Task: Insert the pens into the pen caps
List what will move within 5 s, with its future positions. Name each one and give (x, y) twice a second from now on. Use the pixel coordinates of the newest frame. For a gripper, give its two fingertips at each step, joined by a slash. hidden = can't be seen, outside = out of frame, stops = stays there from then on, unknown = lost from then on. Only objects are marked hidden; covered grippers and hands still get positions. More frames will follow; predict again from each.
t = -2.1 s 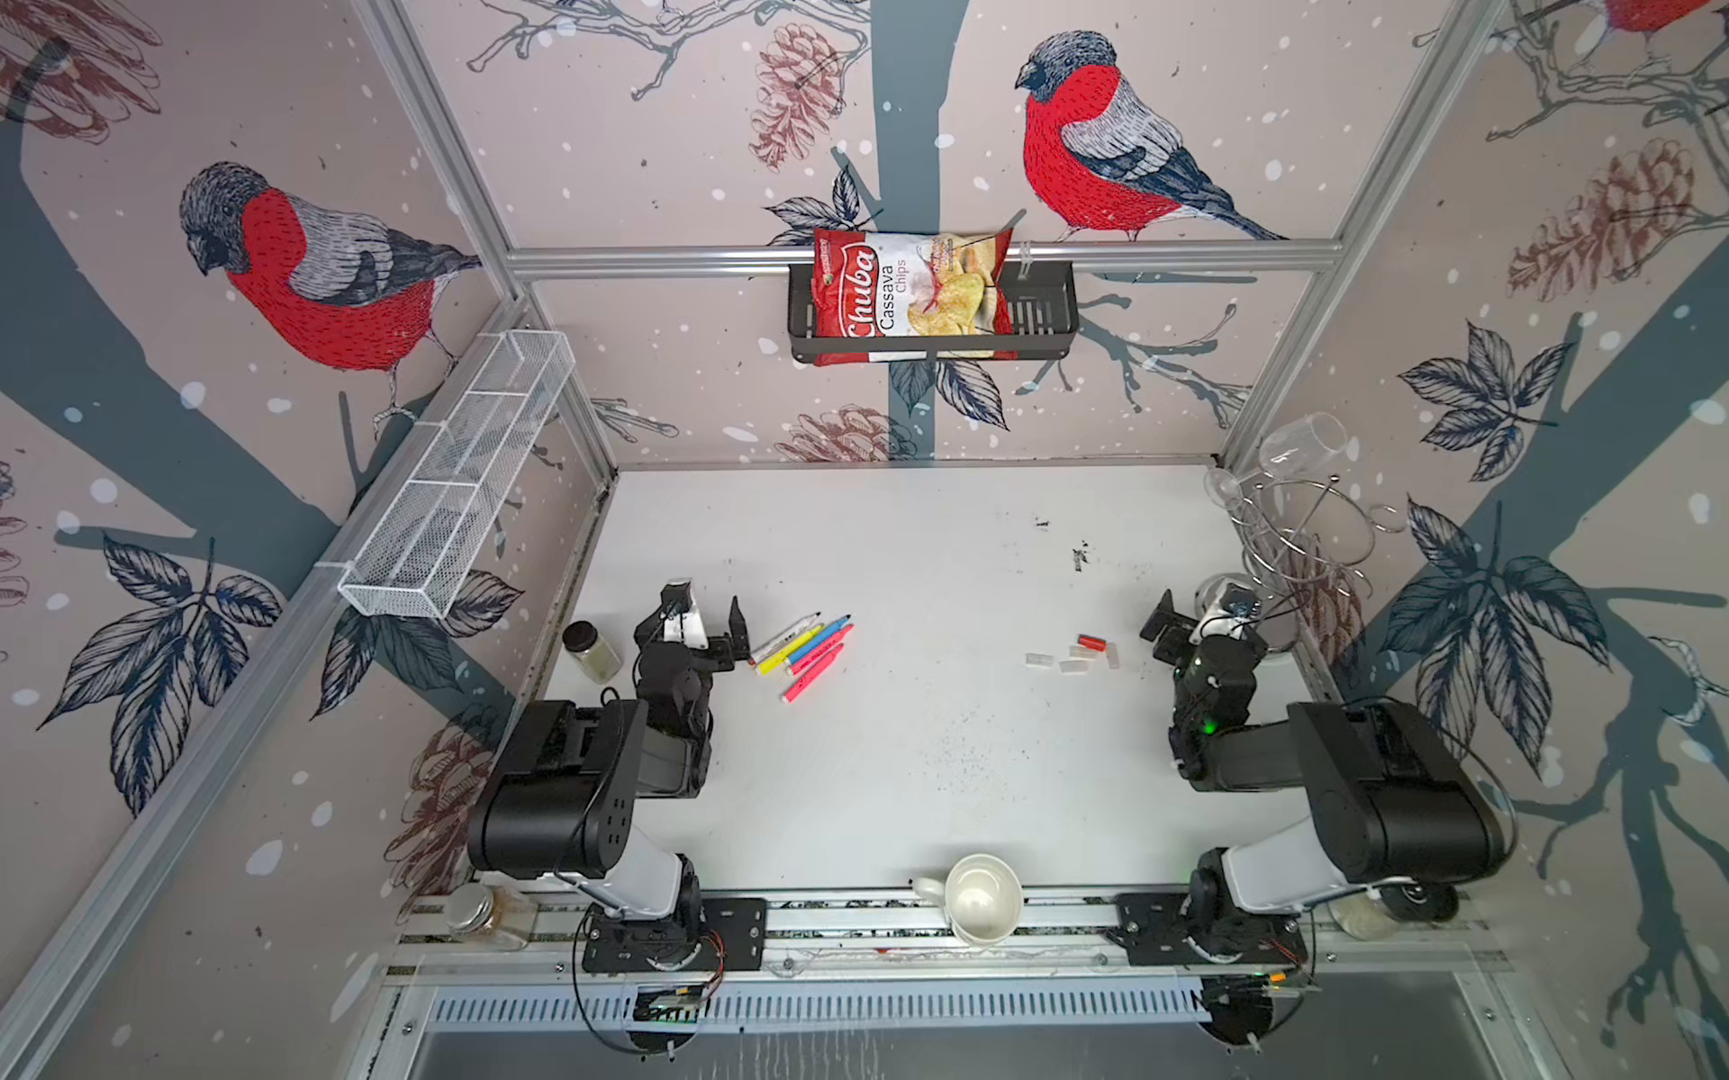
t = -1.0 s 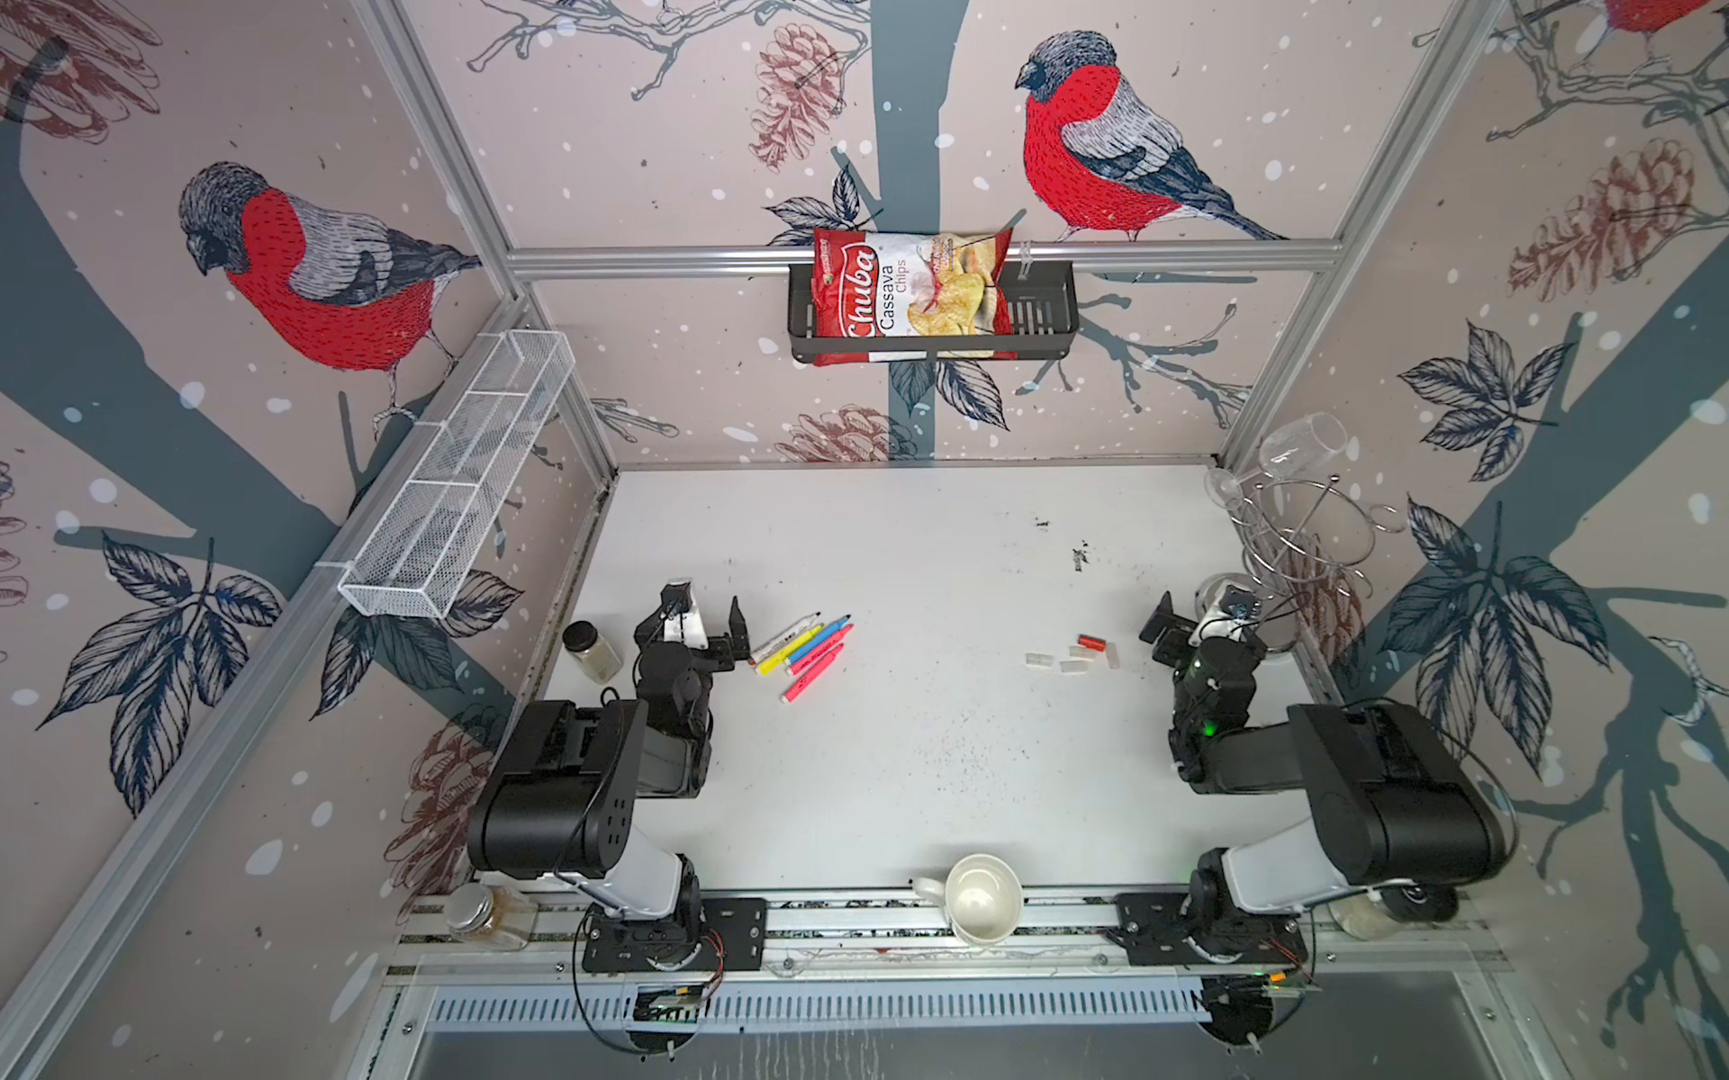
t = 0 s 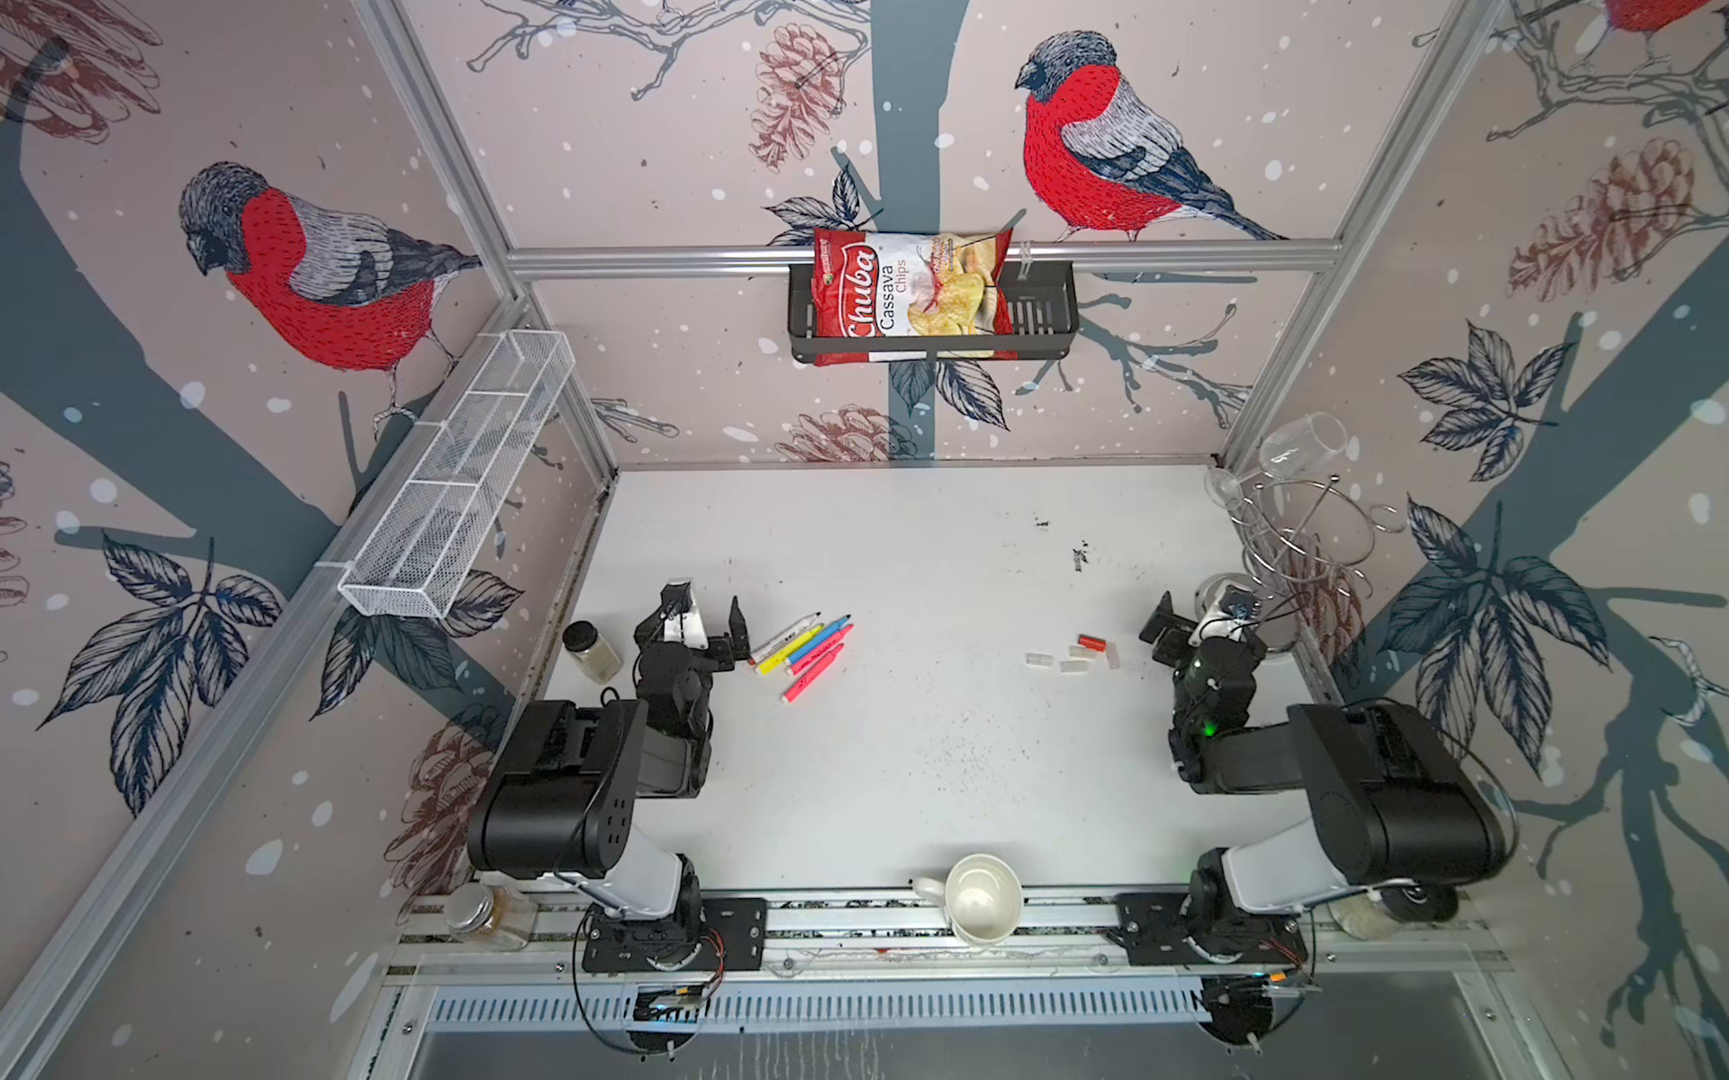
orange-red highlighter: (813, 672) (813, 672) (813, 672) (813, 672) (813, 672) (813, 672) (813, 672) (815, 671) (824, 667) hidden (882, 672)
robot's left gripper: (668, 605)/(733, 601) (668, 605)/(733, 600) (680, 554)/(750, 541) (786, 614)/(841, 615) (791, 661)/(836, 661) (788, 685)/(830, 684) (794, 681)/(832, 680) (792, 676)/(828, 676) (804, 692)/(833, 693) (828, 685)/(837, 686) (871, 686)/(880, 689)
robot's right gripper: (1168, 596)/(1235, 621) (1168, 596)/(1235, 620) (1152, 527)/(1220, 546) (1057, 563)/(1104, 568) (1040, 600)/(1085, 593) (1025, 613)/(1065, 603) (1023, 624)/(1062, 613) (1023, 616)/(1062, 606) (1027, 615)/(1066, 605) (1038, 620)/(1077, 613) (1033, 626)/(1073, 620)

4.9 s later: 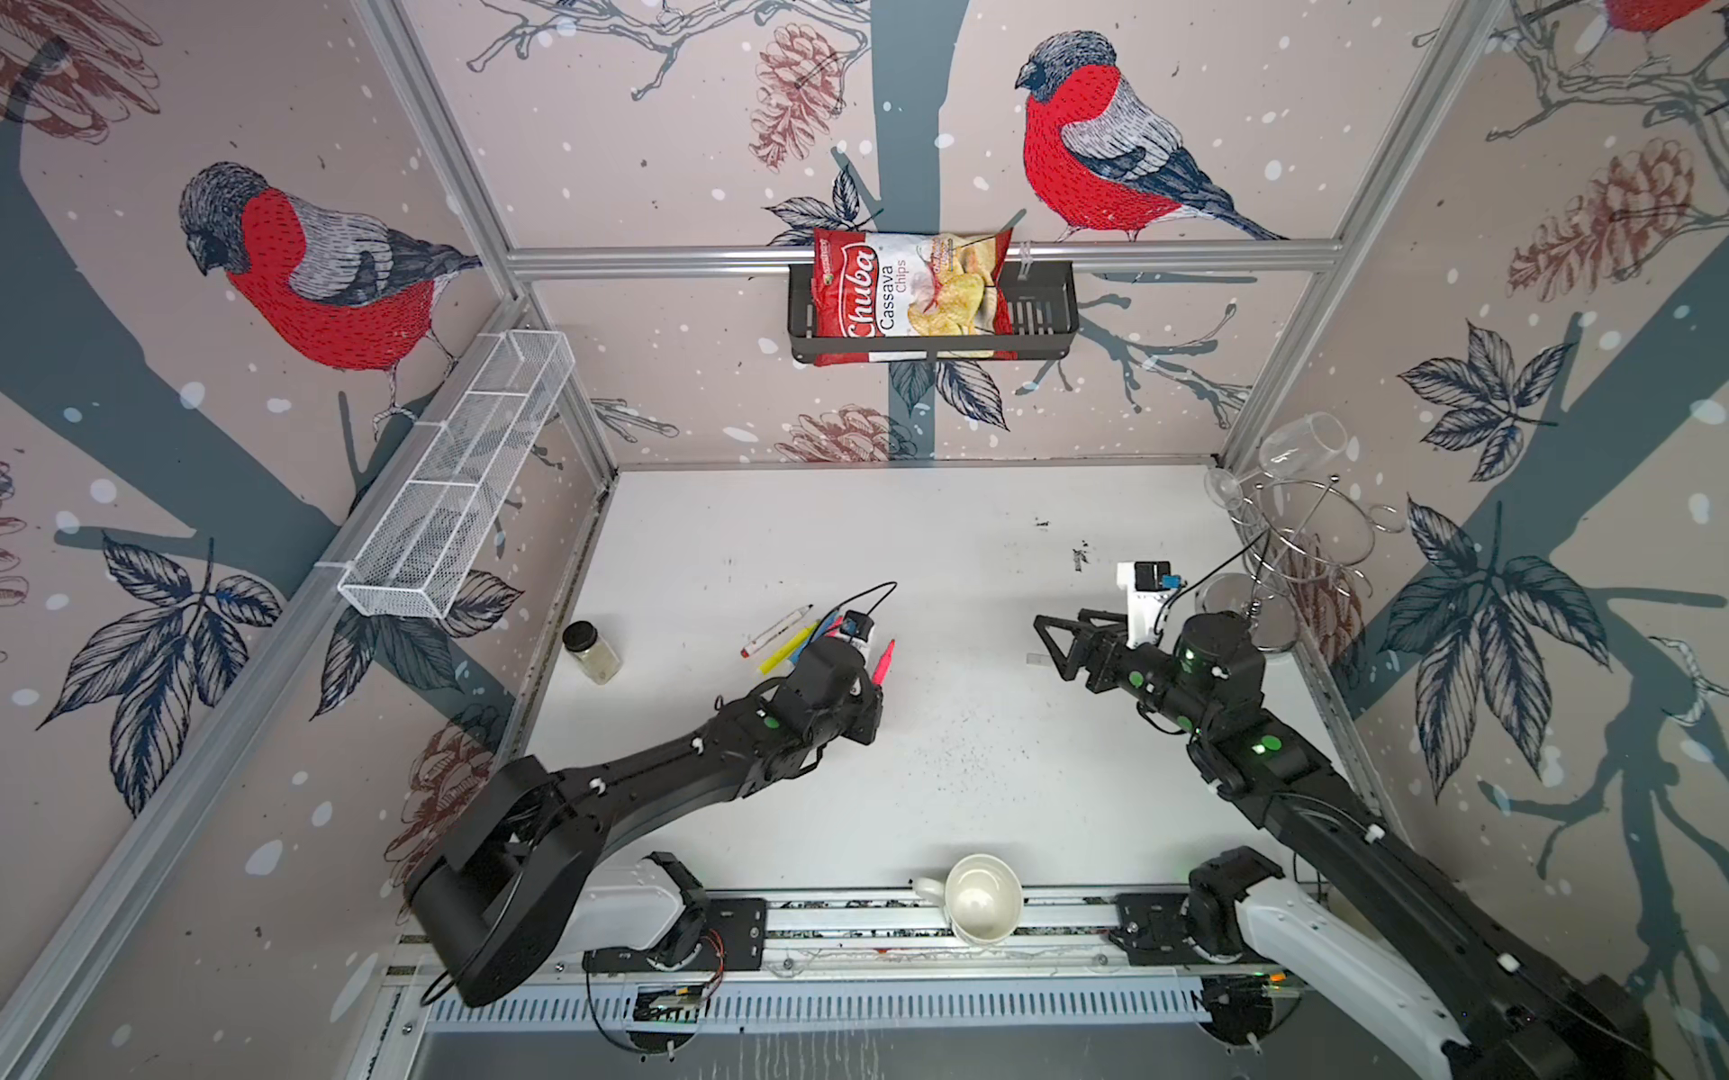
orange-red highlighter: (878, 672) (900, 670) (916, 678) (917, 678) (921, 678) (921, 677) (921, 676) (921, 677) (918, 677) stops
thin white pen: (775, 629) (770, 621) (765, 616) (758, 606) stops
robot's left gripper: (867, 688)/(876, 691) (894, 681)/(901, 685) (911, 683)/(918, 687) (912, 684)/(919, 688) (917, 686)/(924, 690) (914, 677)/(934, 690) (927, 678)/(941, 687) (932, 683)/(939, 688) (925, 677)/(935, 683) (921, 680)/(928, 685) (911, 680)/(918, 684)
robot's right gripper: (1038, 620)/(1079, 614) (979, 667)/(1001, 652) (925, 666)/(941, 652) (921, 662)/(934, 652) (918, 658)/(923, 655) (917, 656)/(920, 653) (917, 654)/(921, 651) (917, 656)/(921, 653) (919, 656)/(923, 653) (936, 637)/(955, 629) (1068, 602)/(1103, 616)

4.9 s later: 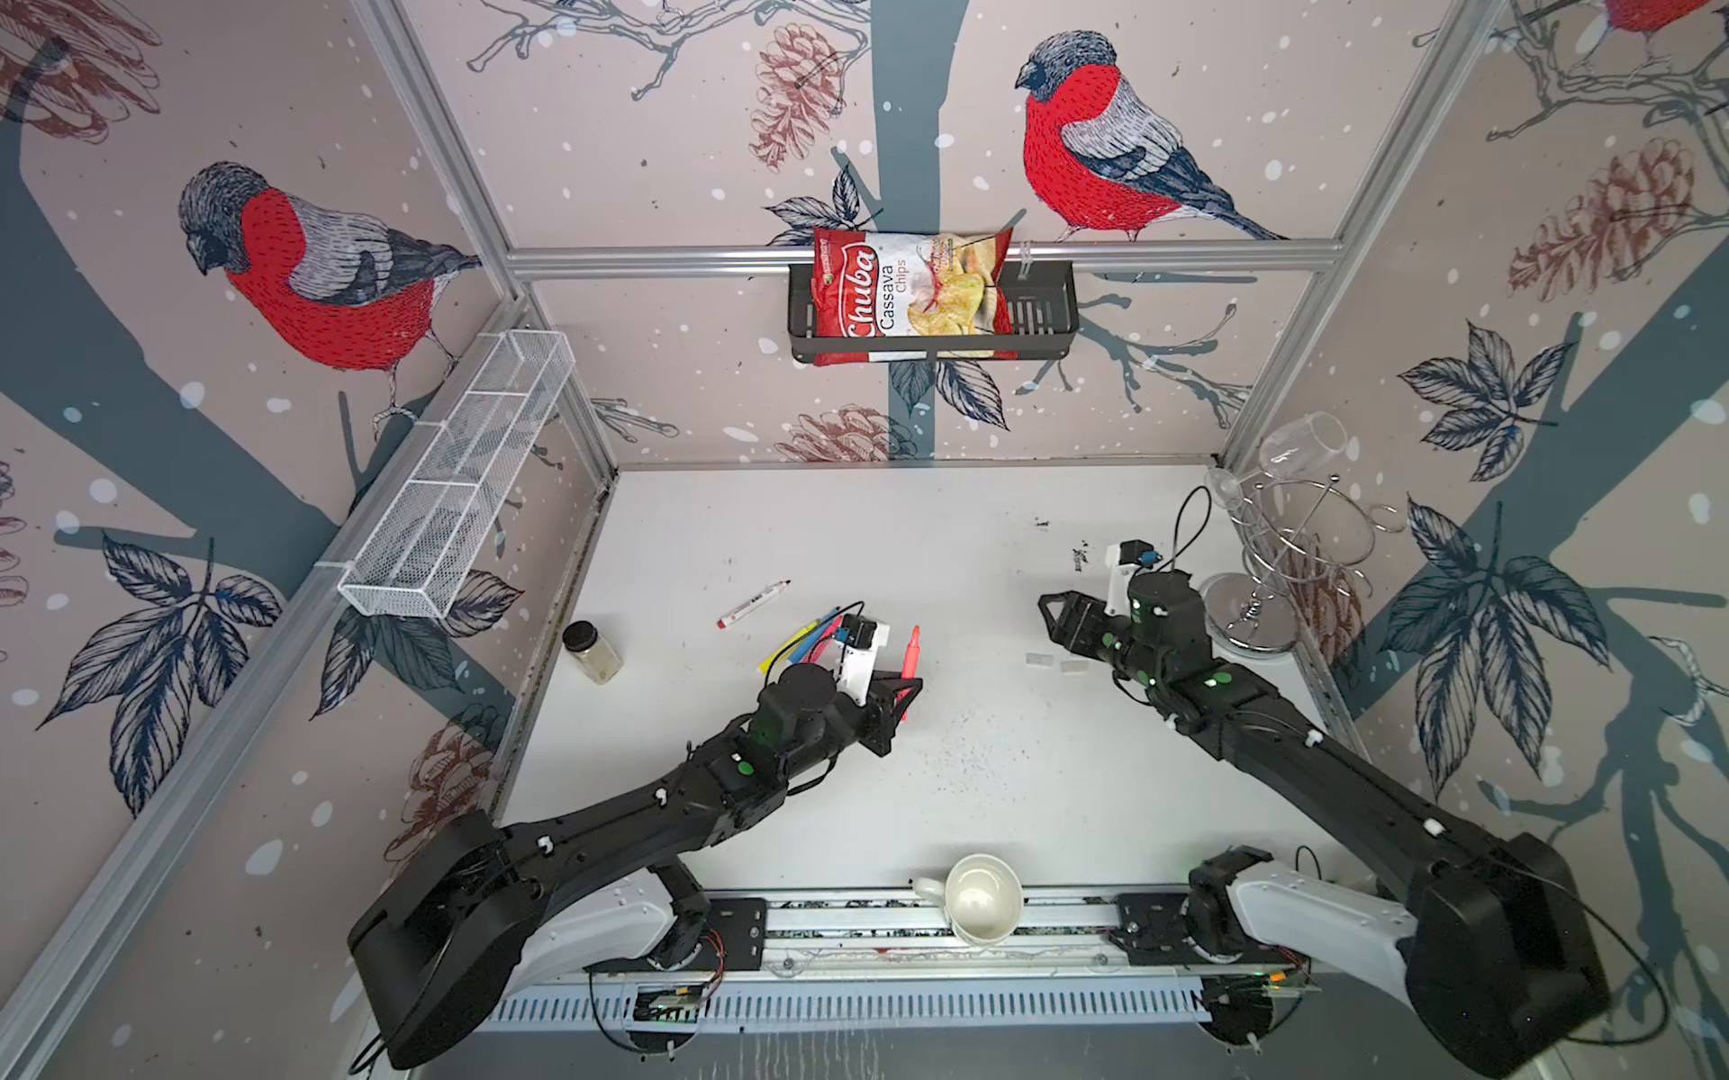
orange-red highlighter: (908, 675) (905, 679) (903, 683) (900, 683) (900, 685) (905, 689) (926, 701) (956, 709) (974, 702) (984, 698) (988, 697)
robot's left gripper: (912, 679)/(920, 683) (905, 689)/(913, 693) (904, 693)/(912, 697) (904, 692)/(912, 696) (902, 693)/(910, 697) (904, 694)/(912, 698) (935, 704)/(940, 710) (969, 718)/(973, 724) (986, 707)/(989, 713) (997, 704)/(1000, 711) (1003, 704)/(1005, 711)
robot's right gripper: (1041, 599)/(1075, 610) (1111, 632)/(1145, 647) (1111, 650)/(1140, 659) (1106, 650)/(1134, 656) (1108, 655)/(1124, 658) (1104, 635)/(1113, 637) (1039, 612)/(1045, 611) (1020, 618)/(1022, 613) (1015, 613)/(1015, 607) (1005, 602)/(1005, 596) (998, 614)/(998, 608)

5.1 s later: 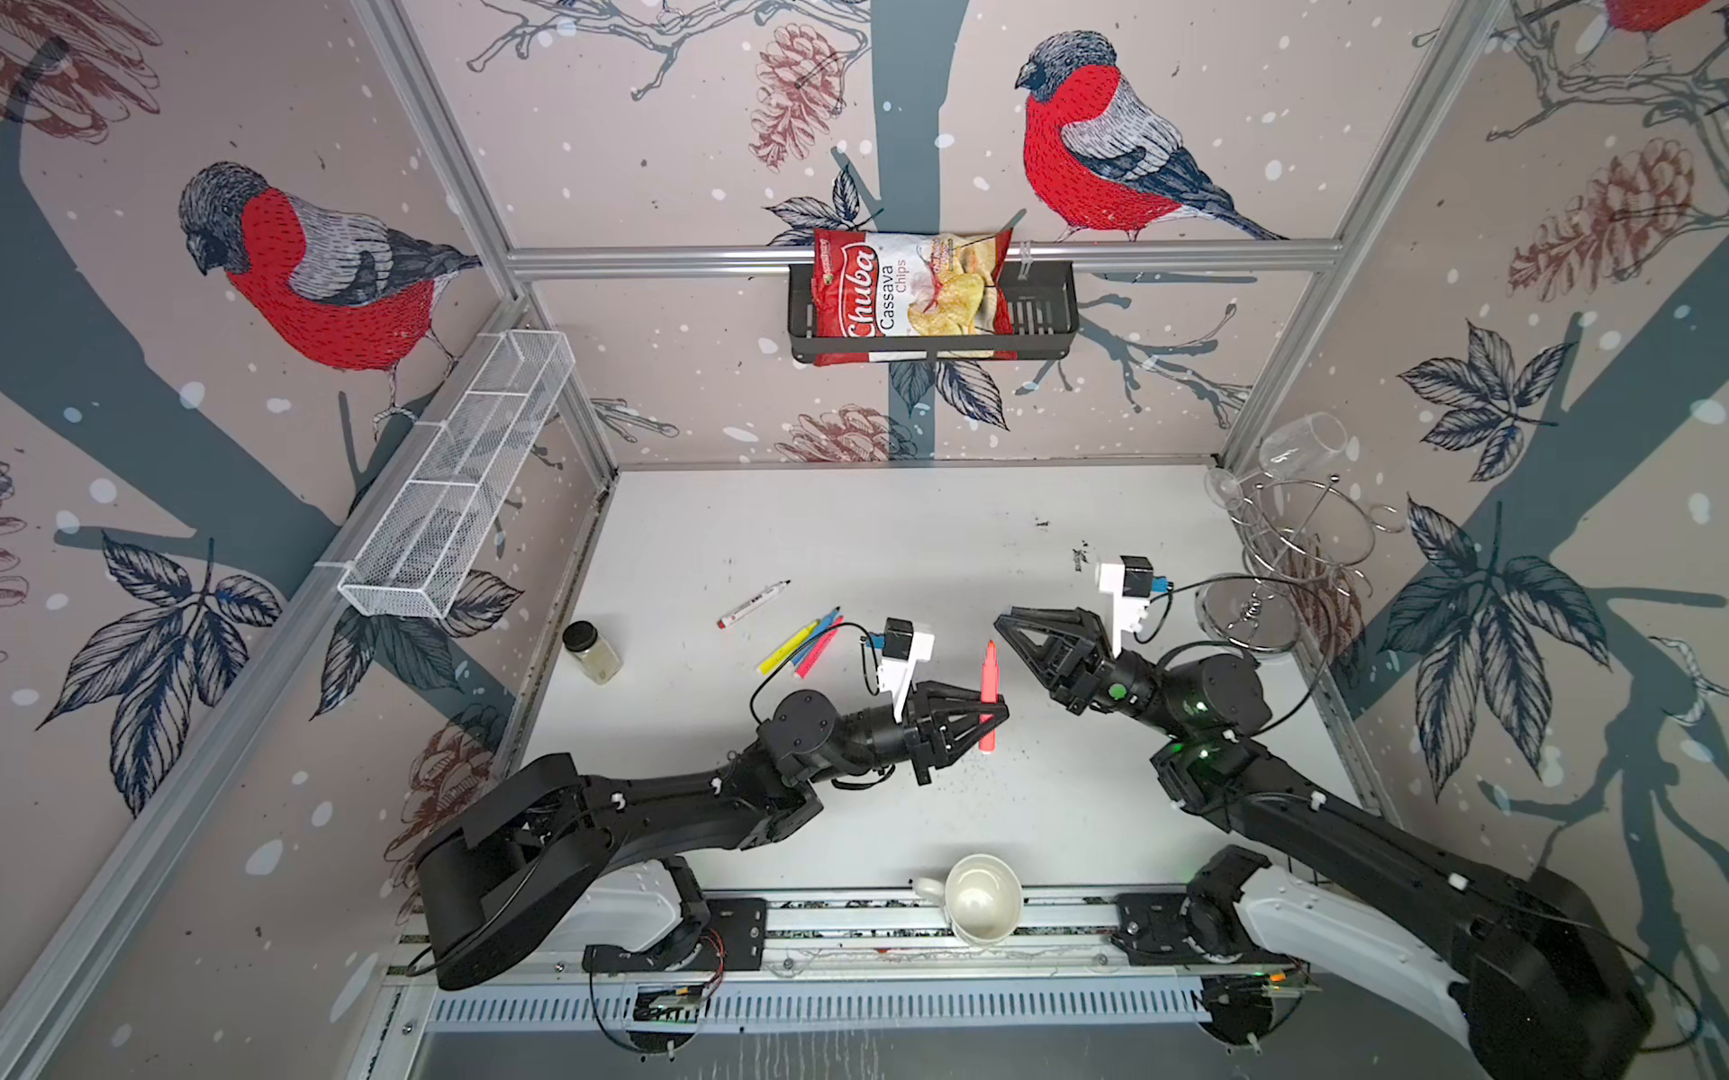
clear pen cap: (997, 624) (1000, 626) (994, 624) (994, 624) (991, 634) (988, 641) (986, 642) (985, 648) (983, 654) stops
robot's right gripper: (999, 618)/(998, 612) (1002, 619)/(1002, 612) (995, 618)/(995, 612) (995, 618)/(995, 611) (989, 623)/(989, 615) (988, 643)/(987, 635) (982, 667)/(979, 638) (1005, 643)/(1011, 602) (961, 608)/(971, 575) (953, 621)/(955, 612) (947, 632)/(948, 626)

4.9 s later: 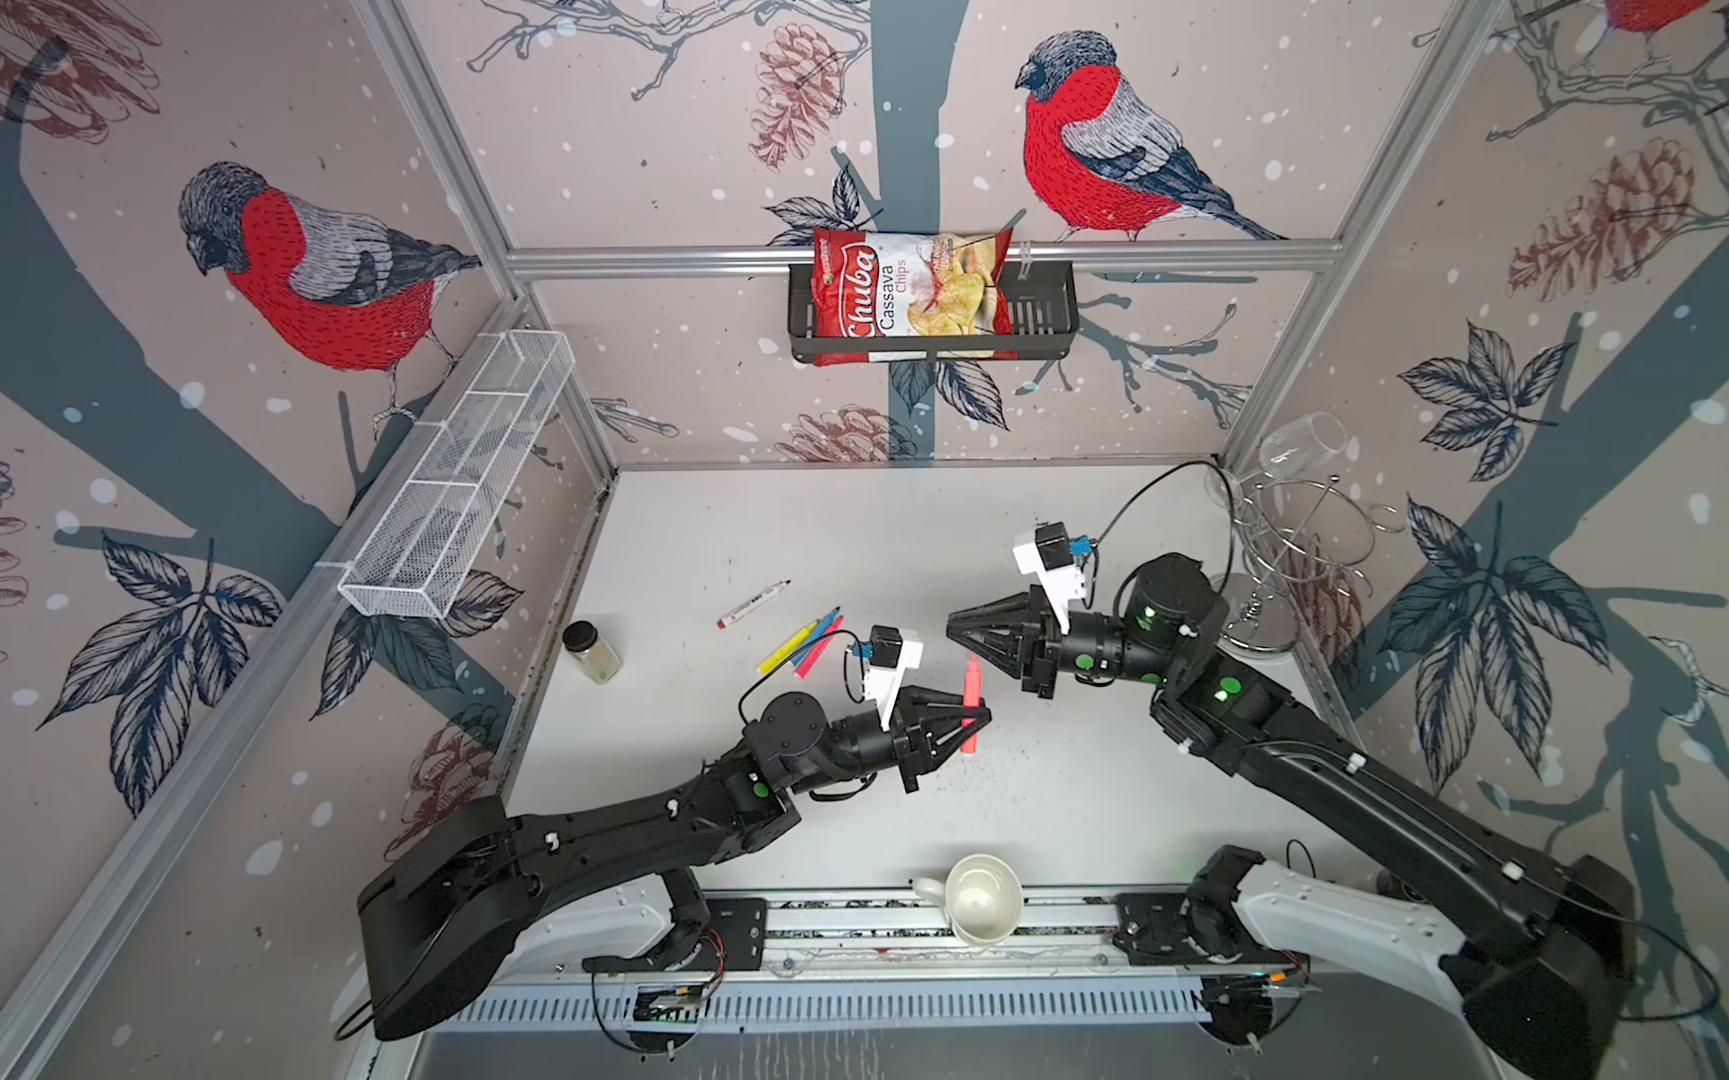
orange-red highlighter: (973, 702) (973, 700) (967, 699) (960, 701) (952, 710) (944, 719) (943, 723) (936, 732) (938, 703) (942, 664) (945, 653)
clear pen cap: (975, 659) (975, 657) (970, 656) (964, 658) (959, 667) (955, 676) (954, 680) (947, 689) (942, 660) (939, 621) (940, 610)
robot's left gripper: (985, 704)/(989, 711) (984, 699)/(988, 707) (979, 690)/(983, 697) (970, 697)/(974, 704) (963, 699)/(968, 706) (954, 715)/(958, 721) (953, 718)/(957, 724) (945, 729)/(950, 735) (943, 648)/(948, 656) (946, 645)/(951, 653) (960, 654)/(965, 662)
robot's right gripper: (948, 631)/(949, 624) (948, 632)/(950, 625) (942, 625)/(945, 618) (938, 632)/(941, 625) (933, 637)/(936, 630) (931, 652)/(934, 646) (932, 658)/(935, 652) (926, 670)/(928, 663) (960, 666)/(974, 632) (956, 658)/(968, 623) (931, 663)/(939, 637)

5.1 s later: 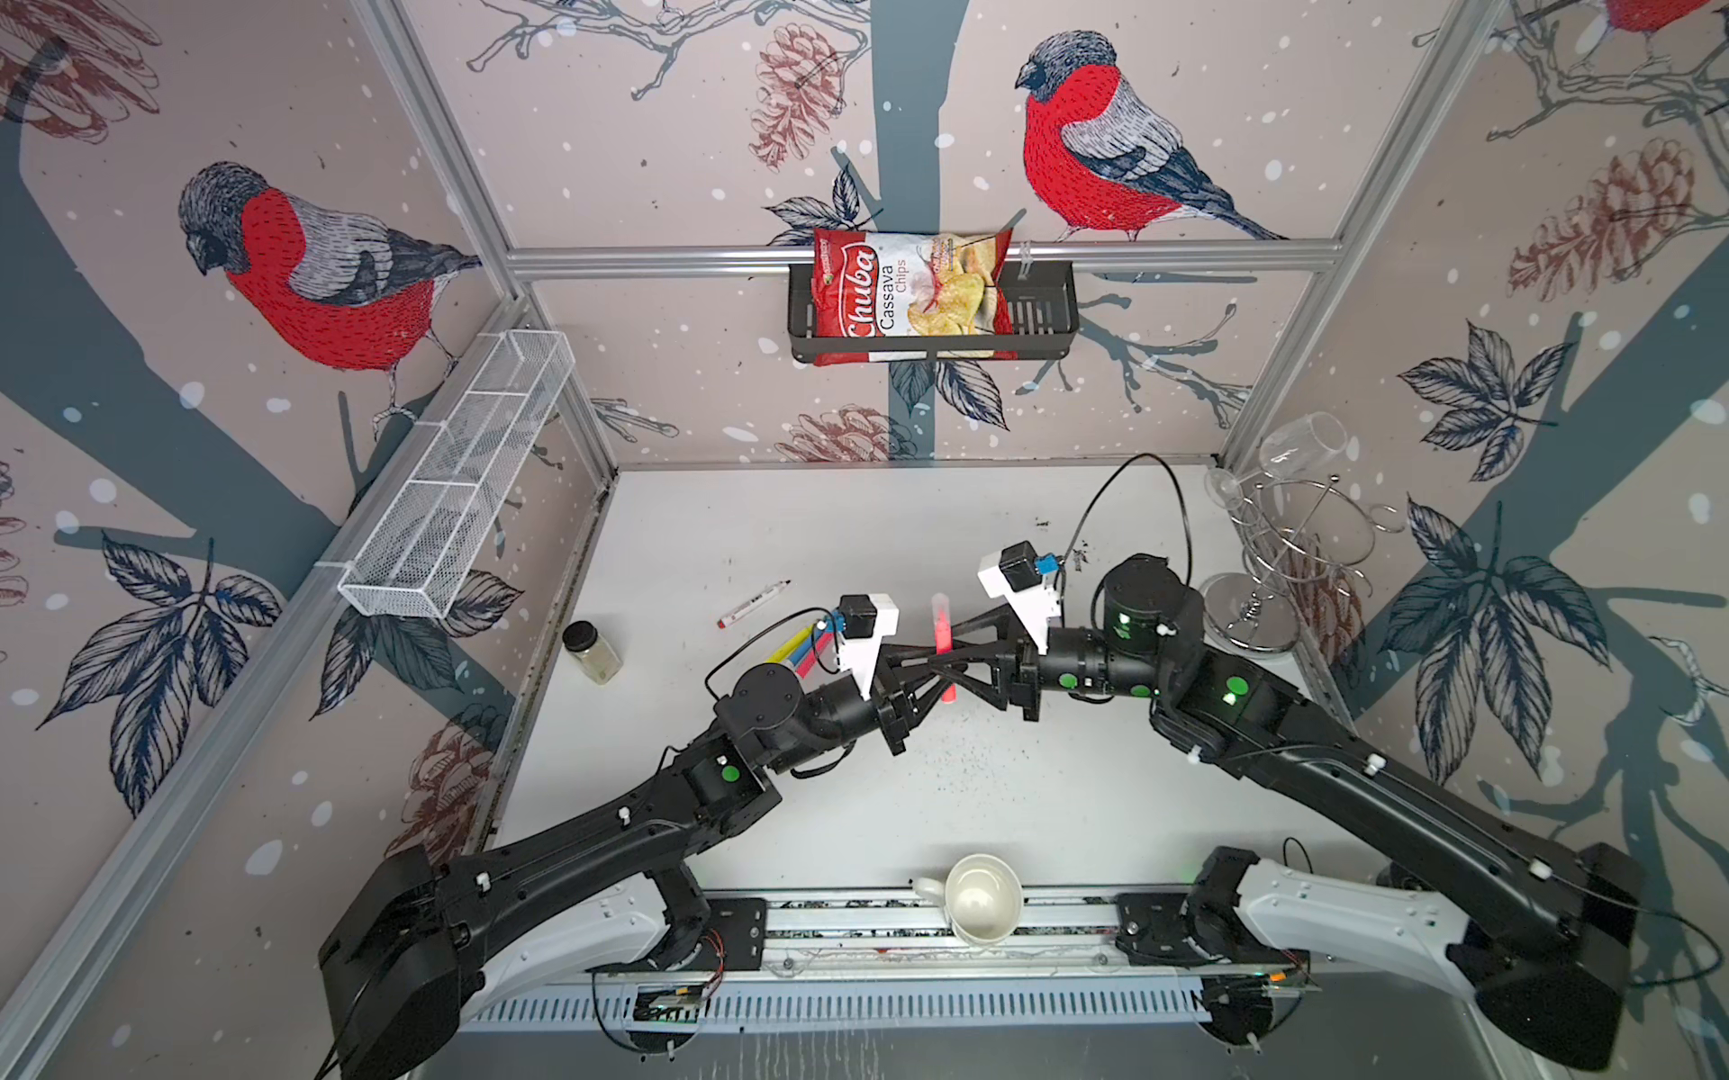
orange-red highlighter: (946, 653) (943, 646) (986, 594) (1012, 569) (1042, 563) (1057, 556) (1064, 553) (1064, 553) hidden hidden (1064, 553)
clear pen cap: (940, 610) (943, 603) (989, 556) (1010, 532) hidden hidden hidden hidden hidden hidden hidden
robot's left gripper: (959, 654)/(965, 662) (951, 653)/(962, 667) (893, 650)/(929, 675) (869, 672)/(907, 691) (861, 677)/(898, 696) (862, 676)/(899, 695) (857, 675)/(894, 693) (861, 673)/(900, 690) (807, 624)/(846, 622) (752, 601)/(787, 588) (725, 597)/(759, 584)
robot's right gripper: (930, 662)/(937, 639) (927, 644)/(931, 635) (974, 577)/(982, 574) (1000, 551)/(1008, 551) (1037, 554)/(1045, 554) (1050, 544)/(1059, 544) (1055, 547)/(1065, 547) (1051, 539)/(1071, 539) (1018, 547)/(1044, 544) (999, 582)/(1024, 574) (1003, 602)/(1028, 591)

